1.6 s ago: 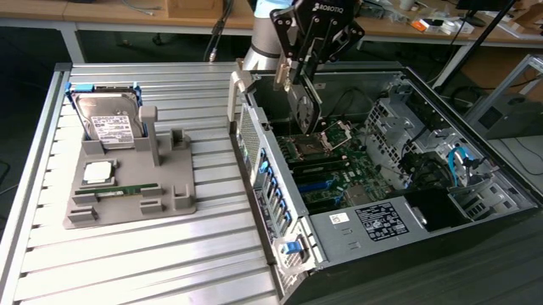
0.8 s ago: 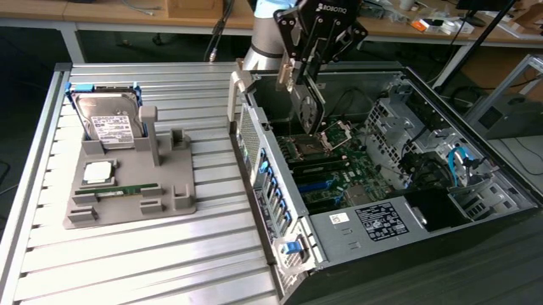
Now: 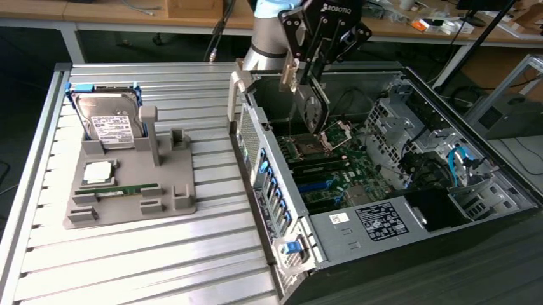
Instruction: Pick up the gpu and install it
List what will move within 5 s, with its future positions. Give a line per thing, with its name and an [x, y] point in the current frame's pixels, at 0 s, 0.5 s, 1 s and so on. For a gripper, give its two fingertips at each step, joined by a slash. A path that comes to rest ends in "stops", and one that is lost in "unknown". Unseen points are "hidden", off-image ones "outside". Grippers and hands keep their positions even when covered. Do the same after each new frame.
graphics card with fan: [309, 98] [312, 98] [314, 98] [317, 98] [320, 98] [324, 98] [327, 98] [331, 98] [334, 98] [337, 98] [341, 98]
gripper: [312, 81]/[302, 80] [314, 81]/[305, 81] [317, 81]/[307, 81] [319, 82]/[309, 81] [322, 82]/[312, 81] [326, 82]/[316, 81] [330, 82]/[320, 82] [333, 82]/[323, 82] [336, 83]/[327, 82] [339, 83]/[329, 82] [342, 83]/[333, 82]

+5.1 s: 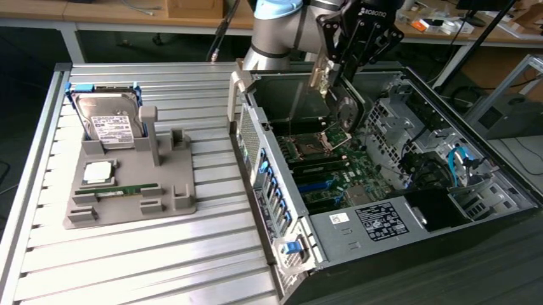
graphics card with fan: [342, 98] [345, 98] [349, 98] [352, 98] [356, 98] [360, 98] [363, 98] [366, 98] [370, 98] [374, 98] [377, 98]
gripper: [343, 83]/[334, 82] [347, 83]/[338, 83] [350, 83]/[341, 83] [354, 83]/[345, 83] [358, 83]/[349, 83] [361, 84]/[352, 83] [364, 84]/[356, 83] [368, 84]/[359, 83] [371, 84]/[362, 83] [374, 84]/[366, 83] [377, 84]/[369, 84]

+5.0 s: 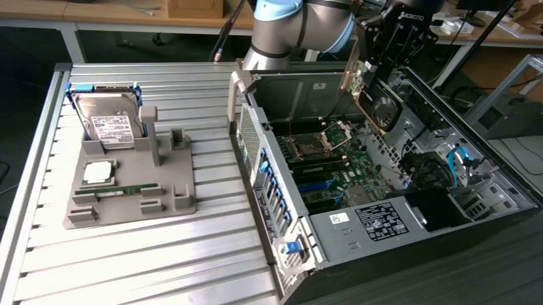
graphics card with fan: [377, 98] [380, 98] [383, 98] [387, 98] [390, 98] [391, 98] [391, 99] [391, 99] [390, 99] [388, 98] [384, 96]
gripper: [377, 84]/[369, 84] [380, 84]/[372, 84] [384, 84]/[376, 84] [388, 85]/[379, 84] [391, 85]/[383, 84] [393, 85]/[385, 84] [393, 85]/[385, 84] [393, 85]/[385, 84] [392, 86]/[384, 86] [391, 88]/[383, 87] [385, 83]/[377, 82]

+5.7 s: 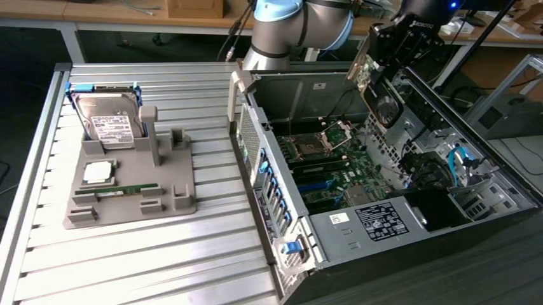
gripper: [383, 81]/[375, 81] [383, 82]/[375, 82] [383, 84]/[375, 83] [382, 85]/[375, 84] [382, 86]/[375, 85] [382, 87]/[374, 86] [382, 88]/[374, 87] stops

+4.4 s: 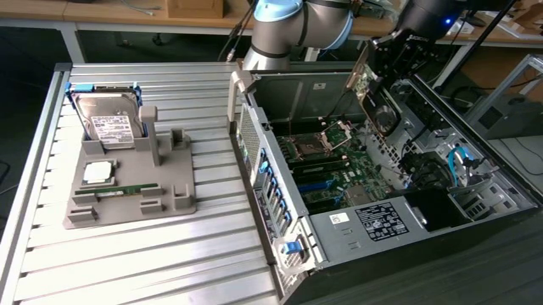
gripper: [381, 90]/[374, 90] [381, 92]/[373, 91] [381, 93]/[373, 92] [380, 95]/[373, 94] [380, 96]/[372, 96] [379, 97]/[372, 97] [379, 98]/[372, 98] stops

